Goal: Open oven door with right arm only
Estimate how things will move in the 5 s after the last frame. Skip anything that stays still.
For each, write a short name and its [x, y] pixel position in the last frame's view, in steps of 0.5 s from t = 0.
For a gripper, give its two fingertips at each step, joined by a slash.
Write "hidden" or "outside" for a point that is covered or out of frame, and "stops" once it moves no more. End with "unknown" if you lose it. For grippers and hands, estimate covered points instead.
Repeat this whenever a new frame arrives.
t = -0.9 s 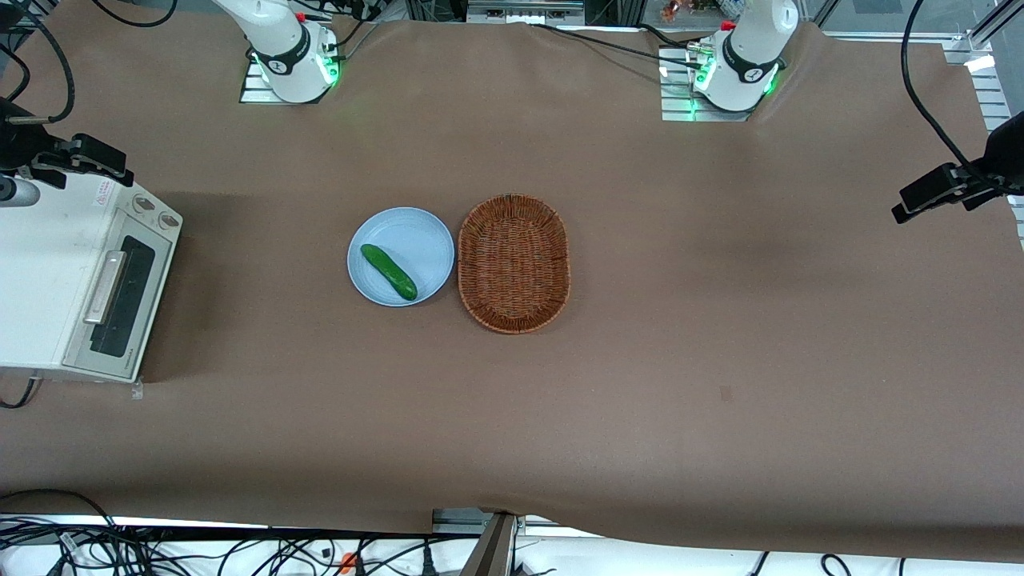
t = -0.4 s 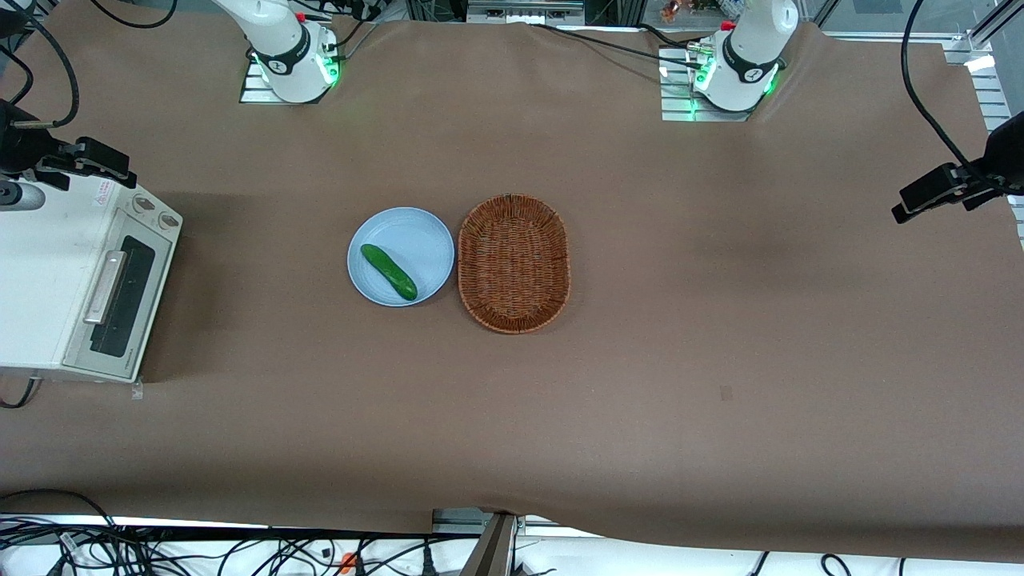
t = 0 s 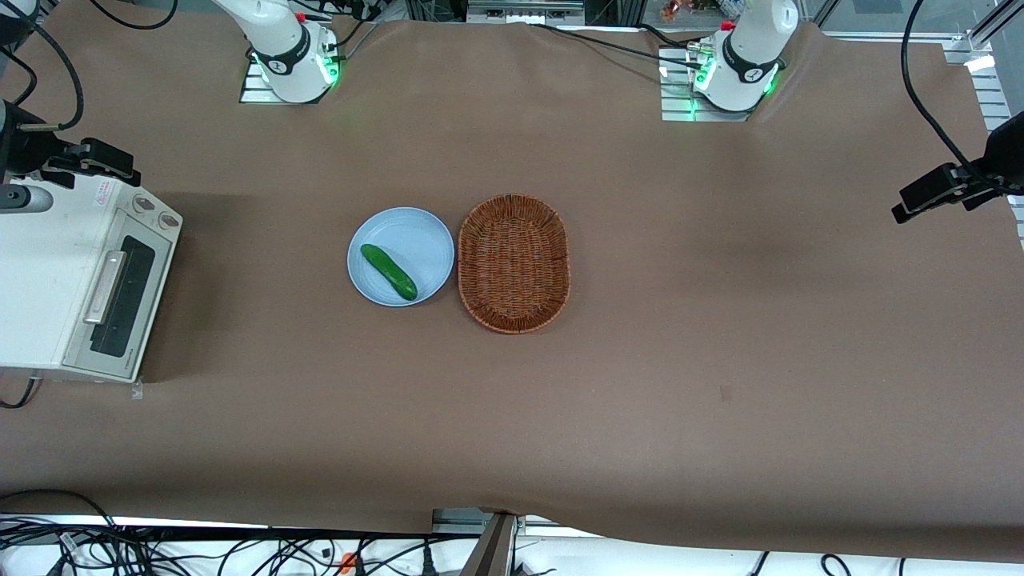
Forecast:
toaster oven door: [122, 298] [122, 298] [122, 298] [122, 298] [122, 298] [122, 298] [122, 298] [125, 298] [129, 298] [146, 300] [163, 303]
gripper: [76, 183]/[136, 181] [78, 191]/[129, 190] [92, 197]/[97, 197] [81, 250]/[82, 250] [94, 278]/[95, 278] [92, 278]/[92, 278] [98, 280]/[99, 281] [101, 282]/[102, 282] [117, 285]/[118, 285] [156, 291]/[156, 291] [185, 299]/[186, 299]

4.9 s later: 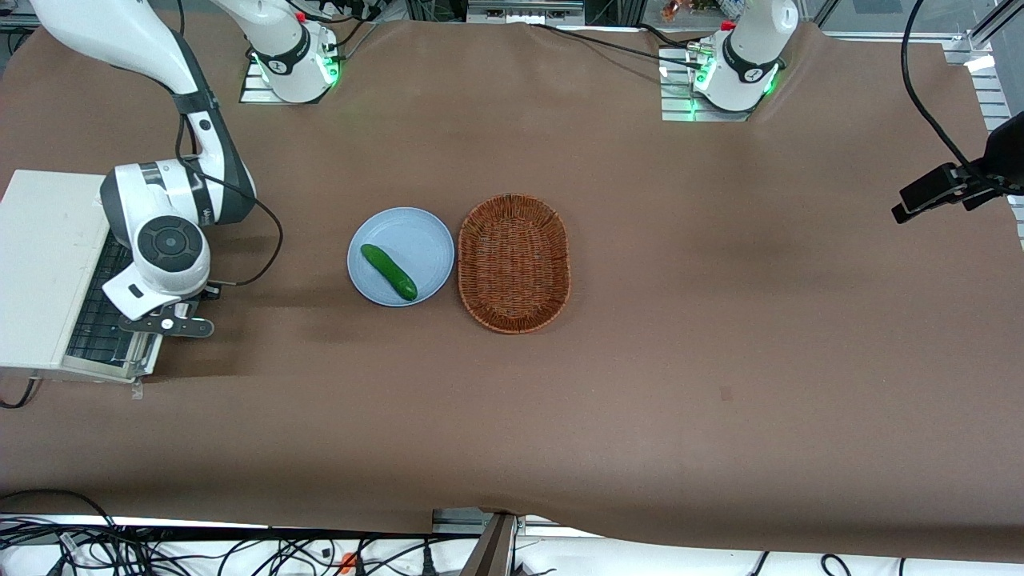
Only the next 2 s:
toaster oven door: [160, 302] [174, 307] [189, 312] stops
gripper: [178, 297]/[178, 297] [213, 308]/[213, 308] [232, 311]/[233, 311] [261, 300]/[262, 300] [214, 287]/[238, 286]

